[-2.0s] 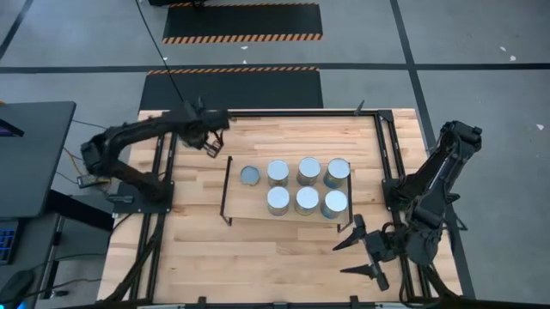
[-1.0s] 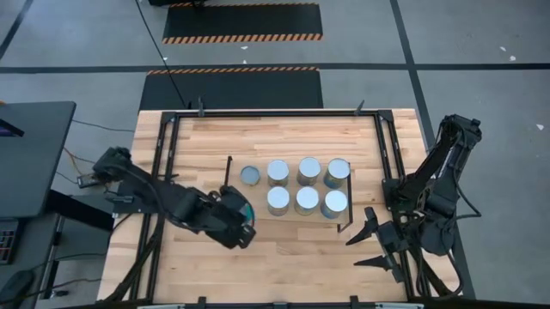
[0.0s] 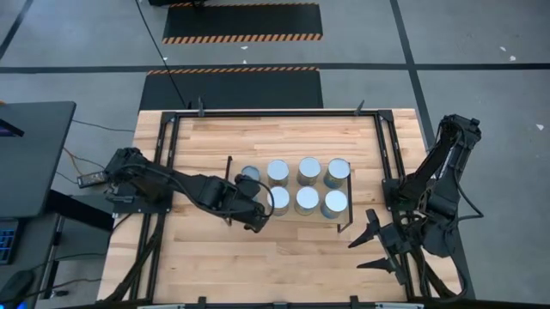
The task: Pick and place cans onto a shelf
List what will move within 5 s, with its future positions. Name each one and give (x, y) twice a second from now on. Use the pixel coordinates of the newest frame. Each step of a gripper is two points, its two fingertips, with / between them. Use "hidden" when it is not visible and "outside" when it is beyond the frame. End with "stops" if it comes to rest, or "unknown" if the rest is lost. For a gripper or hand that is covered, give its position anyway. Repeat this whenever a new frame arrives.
robot's left gripper: (252, 204)/(253, 205) (251, 202)/(254, 205) (272, 205)/(275, 210) (283, 186)/(284, 191) (280, 193)/(280, 198) (277, 193)/(277, 198) (276, 193)/(276, 198) (295, 187)/(296, 192) (310, 193)/(310, 198) stops
robot's right gripper: (356, 267)/(348, 248) (356, 267)/(348, 248) (341, 246)/(336, 227) (319, 213)/(319, 194) (317, 210)/(318, 192) (318, 211)/(318, 193) (318, 212)/(318, 194) (319, 212)/(319, 195) (326, 206)/(327, 188) (327, 206)/(328, 189) (327, 211)/(327, 194)

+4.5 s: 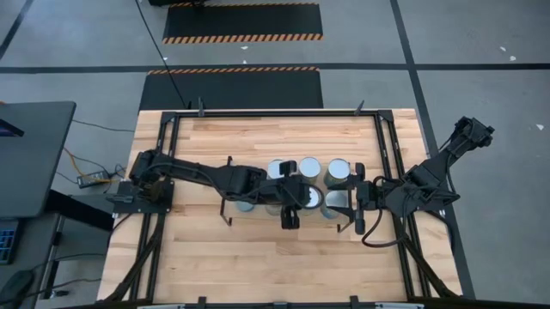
robot's left gripper: (309, 193)/(310, 198) (307, 192)/(308, 197) (308, 196)/(308, 201) (308, 190)/(309, 196) (308, 165)/(309, 169) (292, 175)/(292, 175) (285, 171)/(285, 172) (283, 166)/(283, 166) (219, 152)/(219, 153) (199, 156)/(199, 157) (204, 169)/(204, 170)
robot's right gripper: (327, 206)/(328, 189) (327, 211)/(327, 194) (328, 212)/(327, 195) (327, 212)/(327, 195) (332, 193)/(334, 176) (339, 193)/(338, 181) (352, 200)/(350, 194) (354, 204)/(352, 200) (364, 180)/(364, 180) (373, 183)/(373, 182) (373, 197)/(372, 196)

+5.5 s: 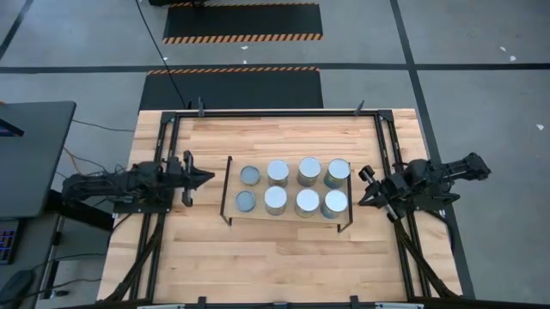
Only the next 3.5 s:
robot's right gripper: (358, 203)/(357, 202) (352, 207)/(351, 206) (345, 187)/(345, 186) stops

